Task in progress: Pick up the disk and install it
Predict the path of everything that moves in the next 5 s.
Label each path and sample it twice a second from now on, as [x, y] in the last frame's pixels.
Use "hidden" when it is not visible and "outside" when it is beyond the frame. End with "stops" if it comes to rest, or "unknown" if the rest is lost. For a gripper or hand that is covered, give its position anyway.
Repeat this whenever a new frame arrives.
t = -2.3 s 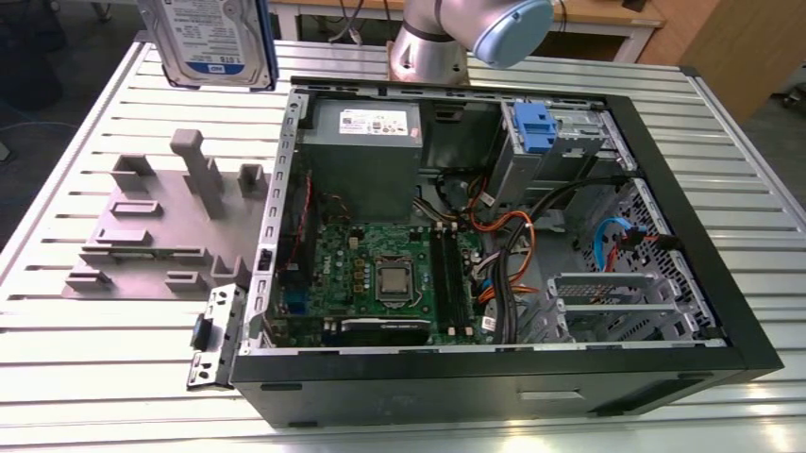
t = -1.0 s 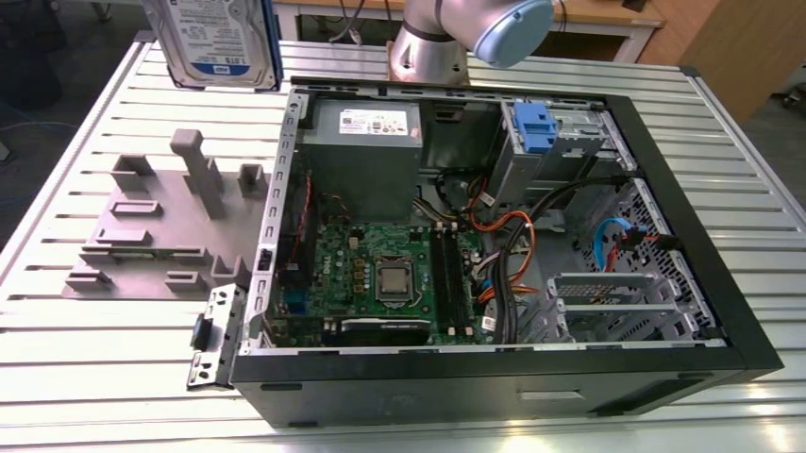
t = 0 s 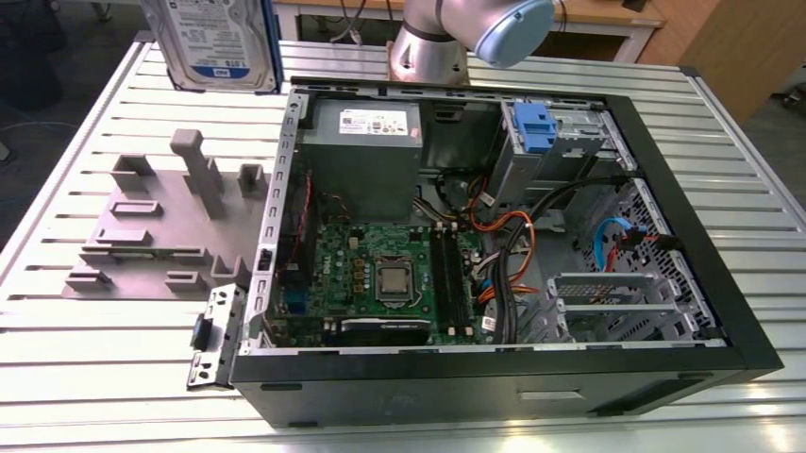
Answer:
hard disk in blue caddy: [210, 30] [210, 32] [210, 34] [210, 35] [211, 35] [213, 35] [215, 35] [217, 35] [220, 36] stops

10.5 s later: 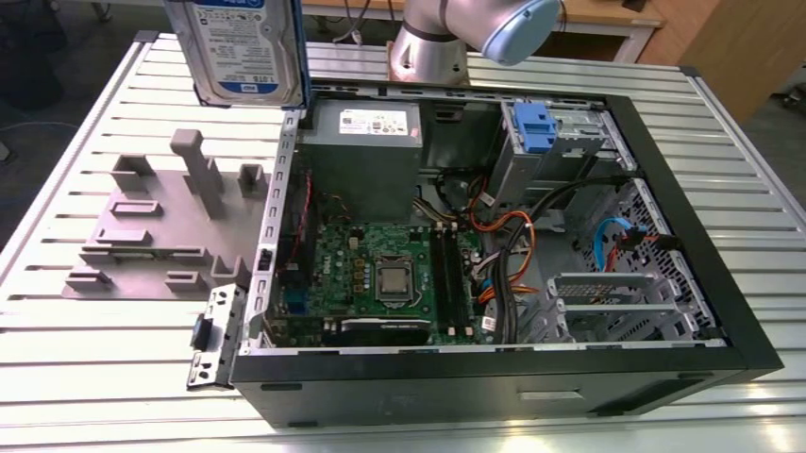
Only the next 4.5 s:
hard disk in blue caddy: [238, 45] [241, 45] [244, 45] [247, 45] [250, 45] [253, 45] [256, 45] [259, 45] stops

